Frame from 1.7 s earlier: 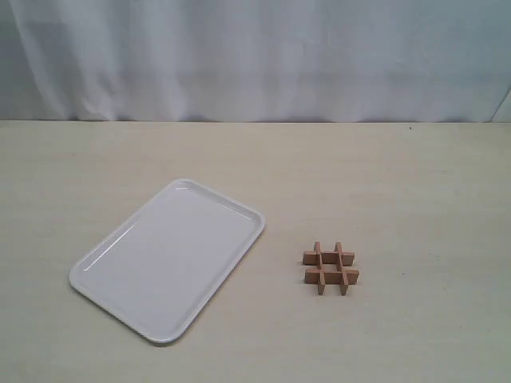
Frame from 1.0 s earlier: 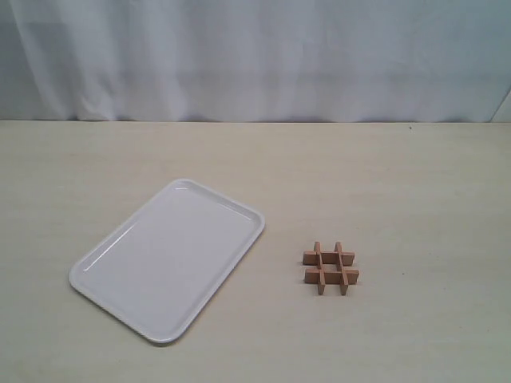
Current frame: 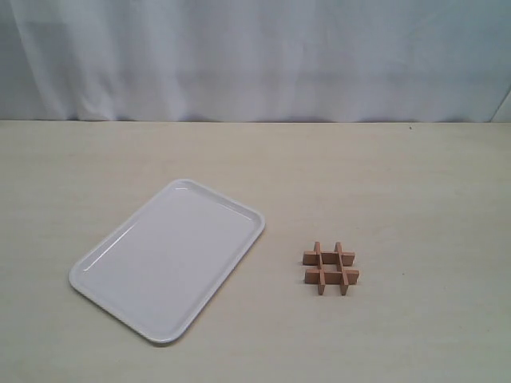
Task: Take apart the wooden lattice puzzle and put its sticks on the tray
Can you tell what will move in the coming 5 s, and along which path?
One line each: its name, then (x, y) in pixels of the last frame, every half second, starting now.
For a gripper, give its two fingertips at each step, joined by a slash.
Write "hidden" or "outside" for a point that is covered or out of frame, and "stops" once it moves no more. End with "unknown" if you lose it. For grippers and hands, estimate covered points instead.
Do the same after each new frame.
notched wooden stick: (341, 268) (341, 268) (341, 268) (341, 268) (341, 268) (341, 268) (341, 268) (344, 269) (346, 268) (345, 236) (343, 196)
robot's right gripper: outside outside outside (469, 120)/(473, 120) (353, 234)/(357, 233) (330, 237)/(350, 235) (327, 247)/(347, 246) (335, 248)/(339, 248) (335, 247)/(339, 247) (338, 214)/(343, 214) (331, 175)/(336, 175)

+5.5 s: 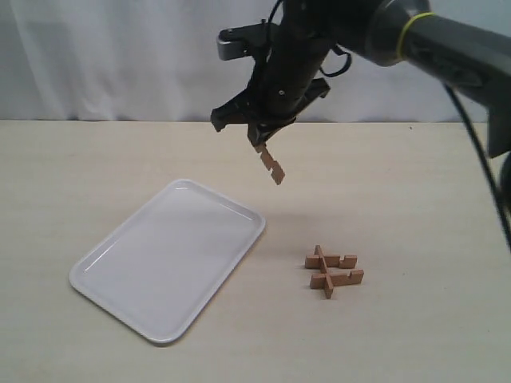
notched wooden stick: (269, 162) (244, 195) (227, 218) (226, 223) stops
robot's right gripper: (256, 141)/(260, 140) (233, 197)/(236, 195) (210, 204)/(213, 202) (211, 208)/(214, 207) (204, 212)/(220, 204) (233, 134)/(263, 113) (320, 190)/(353, 173) (308, 230)/(336, 220) (306, 249)/(334, 240) (305, 247)/(316, 244) (308, 252)/(312, 251)

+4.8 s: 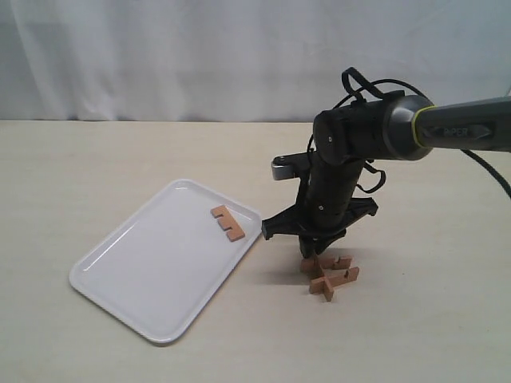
notched wooden stick: (322, 275) (325, 270) (304, 244) (219, 223) (169, 222) (172, 231) (174, 239) stops
robot's right gripper: (304, 253)/(316, 250) (311, 246)/(316, 245) (300, 221)/(304, 220) (205, 182)/(209, 180) (136, 200)/(140, 198) (152, 211)/(159, 208) (179, 201)/(207, 189) (235, 138)/(263, 124) (328, 207)/(345, 197) (331, 229)/(349, 221) (322, 262)/(367, 246)

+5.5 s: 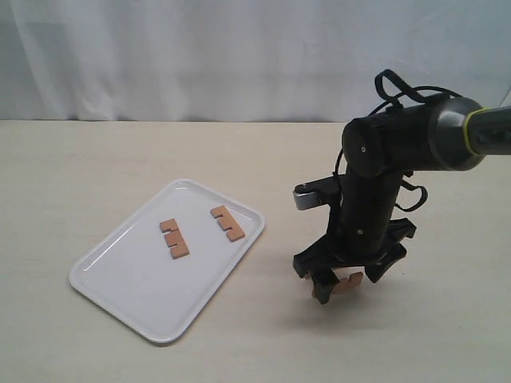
notched wooden stick: (337, 285) (337, 285) (337, 285) (339, 283) (340, 284) (337, 265) (317, 254) (287, 264) (280, 270) stops
notched wooden stick: (328, 266) (328, 266) (328, 266) (328, 266) (328, 266) (328, 266) (328, 266) (328, 266) (328, 266) (328, 266) (303, 238)
robot's right gripper: (322, 297)/(370, 279) (314, 287)/(363, 272) (311, 289)/(360, 275) (313, 290)/(362, 276) (313, 290)/(362, 276) (312, 268)/(363, 254) (288, 237)/(322, 230) (258, 196)/(260, 196) (318, 244)/(341, 225) (318, 277)/(318, 244) (329, 259)/(329, 256)

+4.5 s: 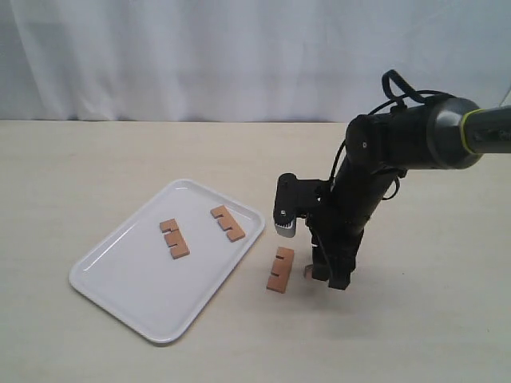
notched wooden stick: (280, 270) (280, 270) (280, 270) (280, 270) (280, 270) (280, 270) (280, 270) (280, 270) (280, 270) (280, 270) (292, 274)
notched wooden stick: (328, 266) (303, 238) (279, 210) (203, 191) (205, 244) stops
robot's right gripper: (318, 277)/(318, 244) (329, 259)/(329, 256) (277, 211)/(278, 209) (200, 189)/(203, 189) (193, 202)/(215, 201) (198, 174)/(222, 171) (204, 181)/(228, 177) (279, 205)/(318, 195) (266, 247)/(304, 233) (266, 263)/(306, 250) (280, 266)/(298, 260)

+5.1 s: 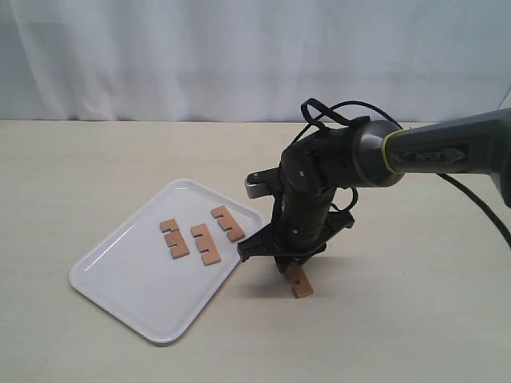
notched wooden stick: (295, 274) (291, 255) (206, 244) (154, 257) (133, 274) (129, 278) stops
robot's right gripper: (281, 268)/(300, 262) (277, 248)/(296, 243) (196, 218)/(215, 213) (120, 255)/(139, 243) (112, 285)/(153, 251) (329, 232)/(332, 231) (382, 155)/(386, 154) (397, 137)/(401, 136) (409, 149)/(413, 148) outside outside

